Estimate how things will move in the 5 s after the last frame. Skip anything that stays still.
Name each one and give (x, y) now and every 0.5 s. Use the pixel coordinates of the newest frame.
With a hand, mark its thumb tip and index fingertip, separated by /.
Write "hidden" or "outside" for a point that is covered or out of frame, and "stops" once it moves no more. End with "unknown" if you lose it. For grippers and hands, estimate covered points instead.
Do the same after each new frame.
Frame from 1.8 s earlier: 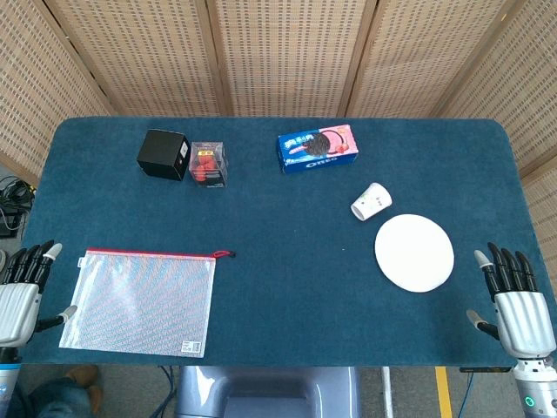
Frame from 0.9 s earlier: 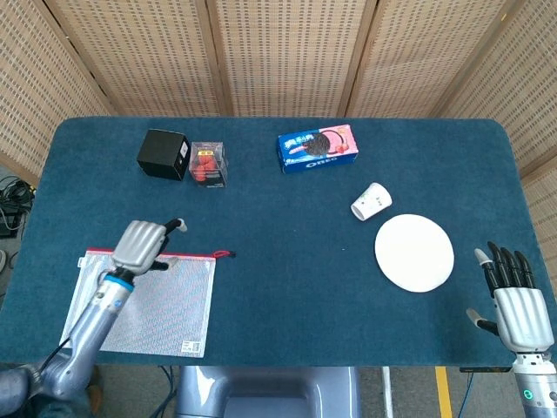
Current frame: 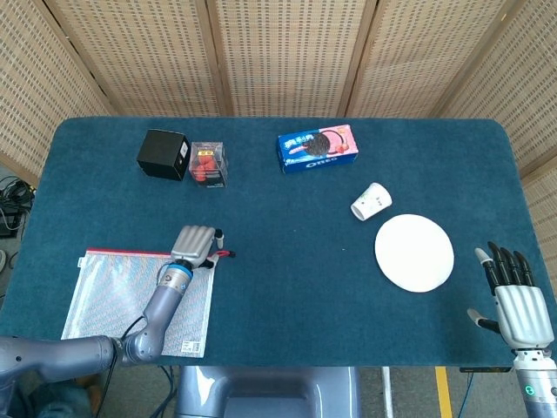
clear mesh pouch with red zipper: (141, 302) (141, 302) (141, 302) (141, 302) (143, 302) (152, 299) (173, 291) (196, 285) (208, 283) (216, 281) (223, 280)
left hand: (217, 256)/(220, 247) (220, 258)/(224, 249) (222, 259)/(226, 250) (223, 258)/(226, 252) (223, 255)/(226, 251) (227, 249)/(230, 245) (240, 243)/(243, 238) (256, 239)/(260, 235) (266, 238)/(270, 234) (274, 237)/(278, 233) (279, 237)/(282, 232)
right hand: (469, 310)/(477, 250) (469, 310)/(478, 250) (469, 311)/(478, 250) (469, 311)/(478, 250) (468, 311)/(477, 250) (455, 312)/(460, 250) (407, 307)/(404, 243) (342, 289)/(337, 234) (306, 279)/(302, 234) (280, 271)/(280, 235) (268, 266)/(279, 232)

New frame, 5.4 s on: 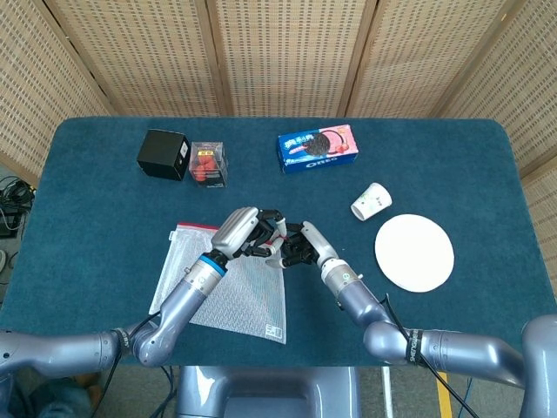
clear mesh pouch with red zipper: (225, 281) (225, 281) (225, 281) (227, 280) (231, 280) (237, 282) (244, 284) (260, 289) (276, 290) (278, 273) (279, 246)
left hand: (281, 239)/(284, 234) (282, 240)/(285, 236) (283, 241)/(285, 237) (282, 241)/(285, 237) (278, 240)/(280, 236) (268, 236)/(271, 231) (258, 232)/(262, 226) (252, 229)/(256, 223) (245, 226)/(248, 220) (232, 221)/(235, 216) (212, 214)/(215, 209)
right hand: (266, 262)/(279, 233) (269, 260)/(280, 234) (279, 256)/(281, 238) (280, 253)/(281, 239) (277, 252)/(278, 241) (277, 249)/(278, 239) (277, 244)/(277, 234) (278, 236)/(278, 227) (283, 227)/(282, 218) (293, 213)/(294, 204) (320, 193)/(324, 184)

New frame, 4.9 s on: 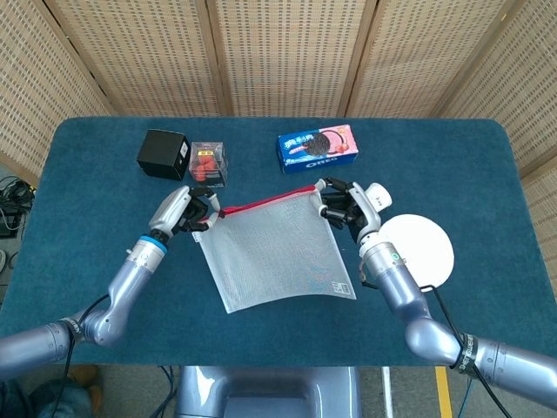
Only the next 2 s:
clear mesh pouch with red zipper: (278, 250) (286, 233) (293, 227) (285, 234) (273, 253)
left hand: (215, 215)/(218, 210) (200, 210)/(203, 205) (191, 207)/(193, 202) (188, 209)/(188, 192) (172, 219)/(163, 152)
right hand: (314, 196)/(318, 186) (341, 183)/(346, 174) (356, 182)/(361, 171) (351, 196)/(356, 170) (359, 223)/(382, 165)

